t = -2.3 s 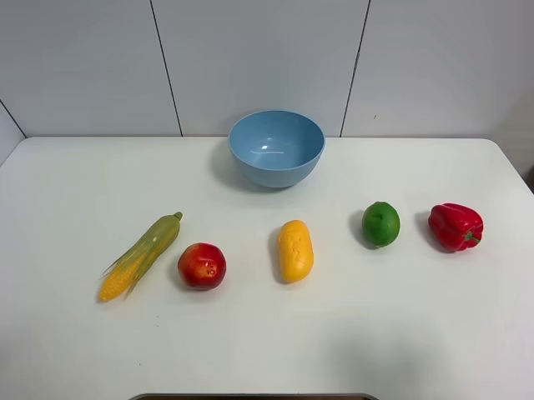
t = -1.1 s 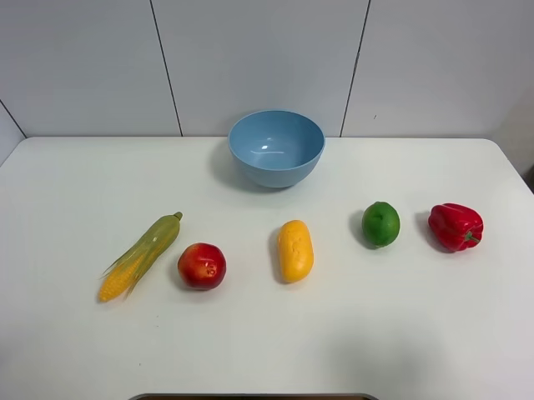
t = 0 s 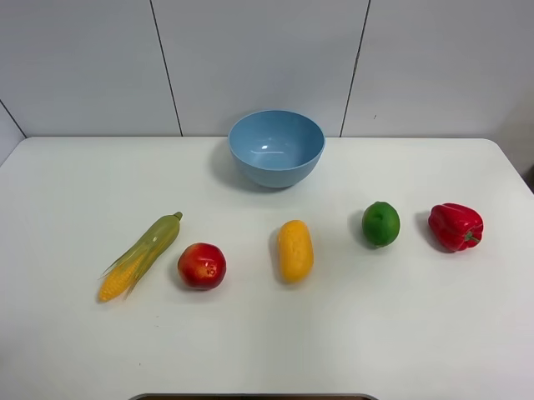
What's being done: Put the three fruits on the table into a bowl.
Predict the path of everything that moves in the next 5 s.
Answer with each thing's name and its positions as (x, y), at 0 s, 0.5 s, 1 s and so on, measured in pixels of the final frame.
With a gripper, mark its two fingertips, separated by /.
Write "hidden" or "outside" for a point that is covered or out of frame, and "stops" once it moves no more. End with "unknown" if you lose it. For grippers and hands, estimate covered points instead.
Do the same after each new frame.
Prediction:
green lime: (380, 224) (380, 224) (380, 224) (380, 224) (380, 224) (381, 224) (382, 225) (383, 225) (392, 201) (378, 146) (339, 86)
right gripper: outside outside outside (375, 194)/(432, 196) (369, 209)/(421, 212) (362, 221)/(413, 223) (363, 226)/(408, 227) (363, 231)/(404, 231) (370, 208)/(413, 208) (354, 155)/(402, 154) (316, 98)/(363, 97)

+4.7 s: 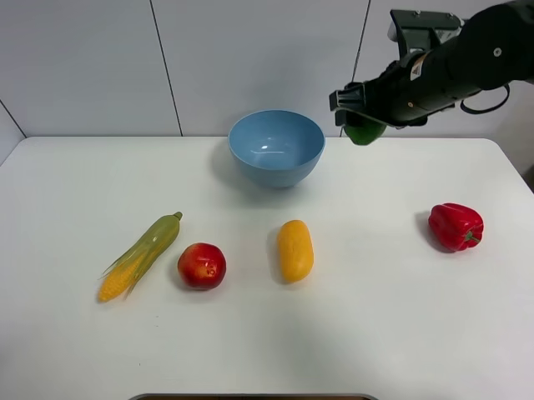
green lime: (365, 115) (319, 66) (293, 92) (277, 120) (275, 140) (274, 146) (272, 152) stops
right gripper: (340, 125)/(390, 124) (298, 80)/(343, 78) (274, 107)/(313, 103) (261, 134)/(296, 129) (258, 150)/(295, 145) (255, 153)/(298, 148) (252, 151)/(303, 145) (263, 85)/(329, 75) (275, 31)/(353, 16) (286, 101)/(361, 91) (288, 167)/(357, 163)

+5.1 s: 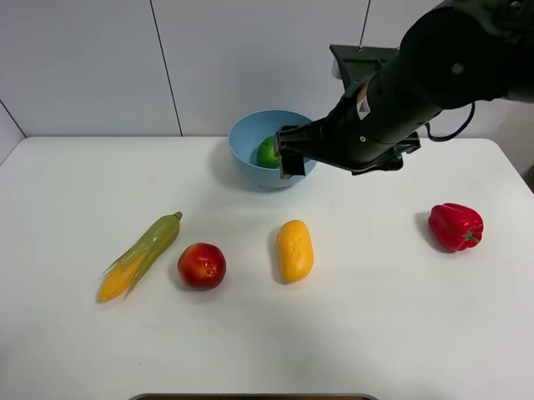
yellow mango: (295, 251) (295, 251) (295, 251) (295, 251) (295, 251) (295, 251) (298, 235) (301, 220) (309, 164) (313, 98) (292, 84)
right gripper: (285, 177)/(354, 174) (271, 223)/(335, 219) (266, 241)/(328, 239) (267, 250)/(326, 249) (272, 254)/(329, 252) (272, 263)/(326, 260) (276, 247)/(324, 244) (280, 229)/(322, 226) (288, 176)/(331, 173) (293, 114)/(336, 111) (275, 101)/(312, 98)

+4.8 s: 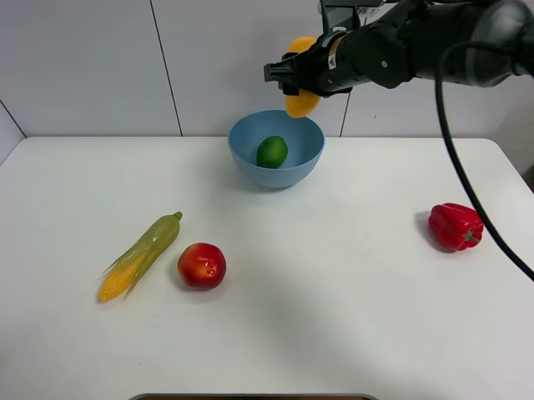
yellow mango: (302, 77) (275, 102) (272, 131) (270, 137) (280, 152) (294, 156) stops
right gripper: (285, 94)/(323, 91) (261, 118)/(294, 115) (258, 146)/(289, 143) (257, 152)/(288, 148) (249, 152)/(301, 148) (253, 118)/(311, 112) outside outside outside outside outside

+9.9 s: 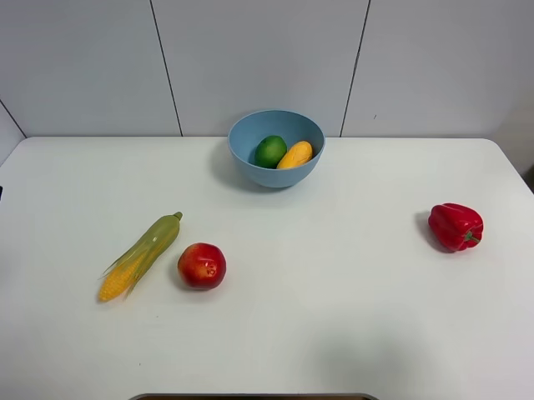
left gripper: outside (85, 204)/(21, 158) (149, 234)/(102, 185) (174, 245)/(132, 201) (199, 256)/(163, 217) (212, 269)/(178, 230) (217, 282)/(182, 241) (220, 289)/(186, 249) (221, 287)/(187, 249) stops

